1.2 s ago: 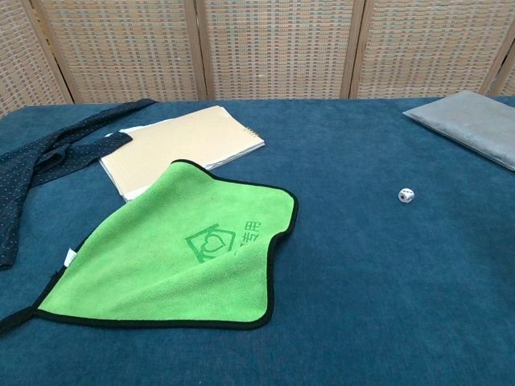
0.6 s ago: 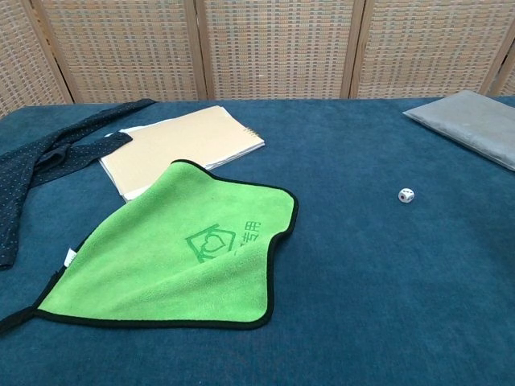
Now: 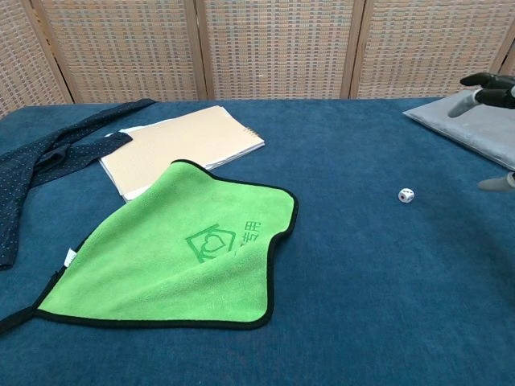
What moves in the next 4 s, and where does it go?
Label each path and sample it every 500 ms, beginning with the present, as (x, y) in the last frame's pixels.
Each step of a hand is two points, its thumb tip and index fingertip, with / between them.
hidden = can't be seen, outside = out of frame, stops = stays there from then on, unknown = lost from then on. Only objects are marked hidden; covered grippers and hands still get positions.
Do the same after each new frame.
small white die: (406, 195) (406, 195) (406, 195) (406, 195) (406, 195) (407, 194) (403, 171) (399, 171) (404, 199)
robot hand: (480, 186)/(451, 114) (432, 192)/(416, 150) (425, 198)/(414, 165) (419, 200)/(412, 176) (413, 201)/(408, 182) (409, 201)/(407, 185) (407, 175)/(402, 158) (410, 143)/(391, 104) (468, 160)/(439, 86)

